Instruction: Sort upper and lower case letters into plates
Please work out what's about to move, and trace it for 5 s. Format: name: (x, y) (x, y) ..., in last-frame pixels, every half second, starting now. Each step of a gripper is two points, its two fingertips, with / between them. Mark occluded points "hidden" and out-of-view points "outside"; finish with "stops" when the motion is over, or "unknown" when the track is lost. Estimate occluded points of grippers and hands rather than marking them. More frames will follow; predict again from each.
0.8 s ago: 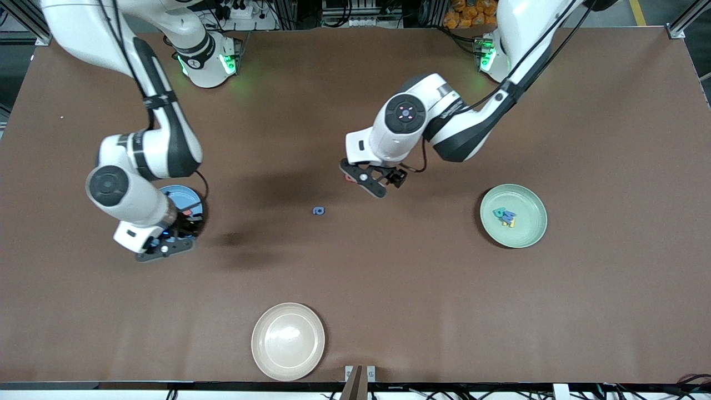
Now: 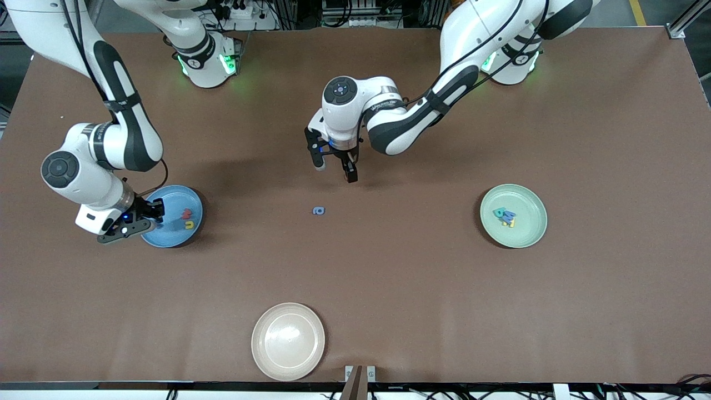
robot's left gripper: (342, 155)/(350, 179) (348, 164)/(350, 184) (349, 165)/(351, 184) (350, 168)/(351, 185) (353, 178)/(353, 188) (392, 202)/(398, 213) (485, 210)/(496, 219) (524, 215)/(535, 222) (526, 225)/(557, 242) (548, 217)/(590, 236) (602, 171)/(653, 180)
robot's right gripper: (148, 223)/(160, 219) (136, 225)/(166, 214) (137, 225)/(168, 215) (138, 225)/(168, 215) (140, 226)/(171, 215) (162, 231)/(192, 218) (211, 226)/(240, 215) (252, 216)/(281, 210) (295, 214)/(324, 213) (299, 214)/(327, 213) (305, 209)/(333, 209)

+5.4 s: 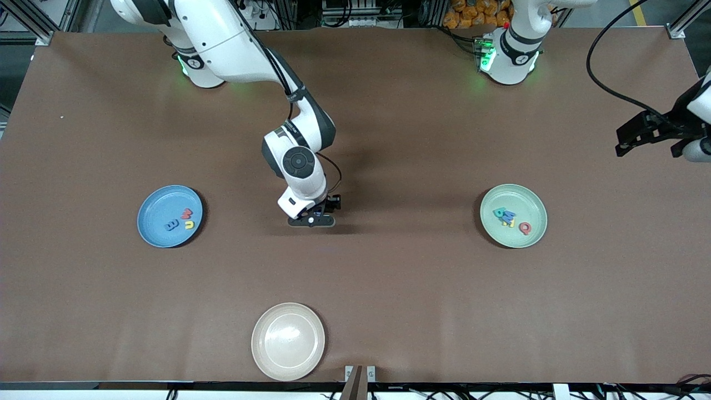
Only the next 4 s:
robot's left gripper: (619, 153)/(670, 153) (612, 149)/(660, 149) (612, 149)/(660, 149) (616, 151)/(664, 150) (602, 156)/(648, 156) (590, 155)/(636, 156) (596, 150)/(643, 151) (599, 143)/(646, 144) (604, 142)/(653, 142)
robot's right gripper: (309, 210)/(330, 210) (314, 215)/(325, 215) (273, 229)/(284, 229) (201, 225)/(213, 222) (154, 211)/(166, 207) (127, 215)/(159, 205) (72, 207)/(113, 196) (42, 181)/(87, 174) (24, 167)/(72, 160)

